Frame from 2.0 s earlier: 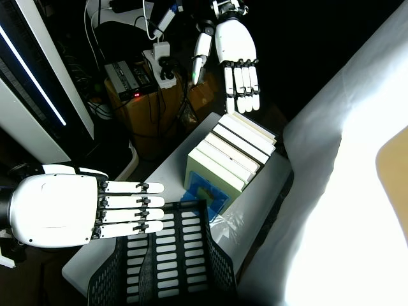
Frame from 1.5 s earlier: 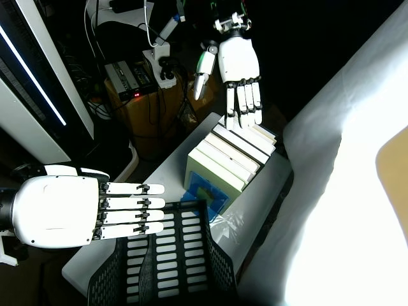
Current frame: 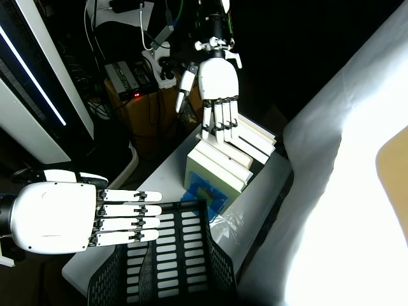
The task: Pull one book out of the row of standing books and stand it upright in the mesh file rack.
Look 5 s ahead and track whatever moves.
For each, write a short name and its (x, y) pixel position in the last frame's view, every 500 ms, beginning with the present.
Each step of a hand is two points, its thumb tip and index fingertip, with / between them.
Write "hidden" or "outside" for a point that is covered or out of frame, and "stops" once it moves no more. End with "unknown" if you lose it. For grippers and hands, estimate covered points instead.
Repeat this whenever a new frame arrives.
beige book: (221, 162) (210, 154) (204, 149) (199, 146) (196, 144) stops
left robot hand: (107, 182)/(161, 196) (105, 184)/(159, 198) (105, 185)/(158, 200) (105, 185)/(159, 200) (105, 187)/(159, 201) (105, 172)/(160, 182) (116, 146)/(168, 148) (138, 133)/(179, 129) (157, 130)/(187, 121) (168, 128)/(194, 118) (180, 130)/(203, 122)
right robot hand: (178, 112)/(205, 138) (163, 98)/(187, 128) (155, 90)/(178, 118) (148, 85)/(170, 113) (145, 80)/(167, 112) (167, 69)/(200, 101) (195, 56)/(237, 78) (225, 44)/(268, 53) (244, 37)/(287, 38) (247, 40)/(292, 43) (248, 55)/(294, 59)

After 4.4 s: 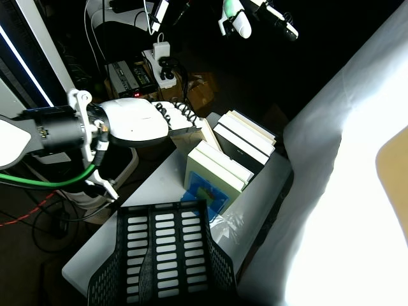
left robot hand: (166, 128)/(192, 117) (178, 131)/(202, 122) (184, 129)/(207, 121) (186, 122)/(211, 113) (187, 114)/(213, 104) (188, 107)/(215, 97) (185, 109)/(212, 96) (177, 110)/(206, 94) (172, 115)/(202, 104) (170, 119)/(199, 112) (169, 124)/(197, 117)
right robot hand: (247, 37)/(291, 39) (247, 54)/(293, 58) (249, 60)/(295, 65) (251, 59)/(296, 64) (253, 57)/(297, 62) (255, 54)/(298, 59) (258, 49)/(299, 55) (260, 44)/(297, 53) (261, 42)/(285, 55) (261, 42)/(281, 53) (261, 42)/(280, 52)

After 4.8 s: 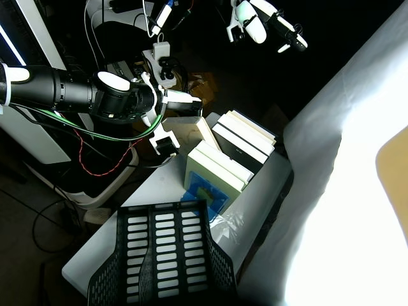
left robot hand: (169, 122)/(198, 116) (169, 126)/(197, 118) (171, 127)/(200, 116) (173, 128)/(204, 112) (174, 130)/(205, 116) (175, 133)/(205, 121) (176, 133)/(204, 124) (176, 134)/(201, 127) (175, 134)/(197, 129) (177, 135)/(198, 129) (179, 129)/(200, 122)
right robot hand: (261, 42)/(279, 52) (261, 42)/(280, 53) (261, 42)/(280, 53) (261, 41)/(280, 53) (261, 41)/(281, 53) (261, 41)/(282, 54) (261, 41)/(284, 55) (262, 40)/(291, 51) (262, 38)/(300, 47) stops

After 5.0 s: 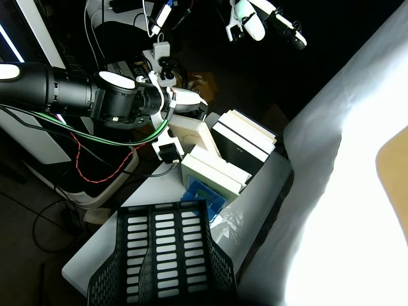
beige book: (194, 143) (197, 144) (201, 142) (210, 139) (217, 139) (216, 143) (214, 152) (204, 181) (182, 219) (166, 239) (164, 234)
left robot hand: (179, 129)/(200, 122) (182, 130)/(202, 126) (186, 128)/(208, 125) (194, 122)/(217, 118) (199, 121)/(227, 117) (196, 123)/(228, 124) (192, 123)/(237, 129) (180, 140)/(227, 152) (155, 170)/(206, 183) (141, 192)/(197, 202) (147, 194)/(191, 201)
right robot hand: (259, 40)/(298, 48) (260, 39)/(300, 49) (259, 38)/(300, 50) (259, 40)/(300, 52) (258, 41)/(301, 53) (258, 42)/(301, 54) (257, 44)/(300, 56) (255, 45)/(299, 57) (254, 46)/(298, 58) (252, 48)/(296, 58) (249, 50)/(293, 59)

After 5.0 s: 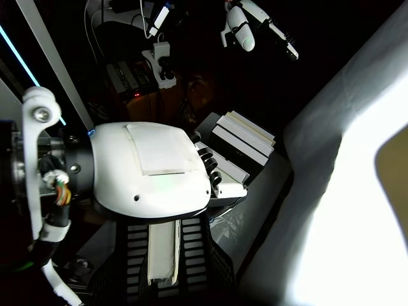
beige book: (164, 234) (176, 231) (181, 239) (185, 251) (189, 262) (190, 268) (187, 271) (180, 271) (174, 248) (176, 226) (205, 232)
left robot hand: (147, 194)/(191, 201) (160, 196)/(199, 200) (167, 205)/(204, 209) (171, 217)/(209, 219) (175, 228)/(214, 229) (176, 236)/(211, 241) (173, 242)/(209, 249) (168, 247)/(206, 254) (165, 244)/(214, 245) (163, 236)/(221, 231) (163, 220)/(215, 207)

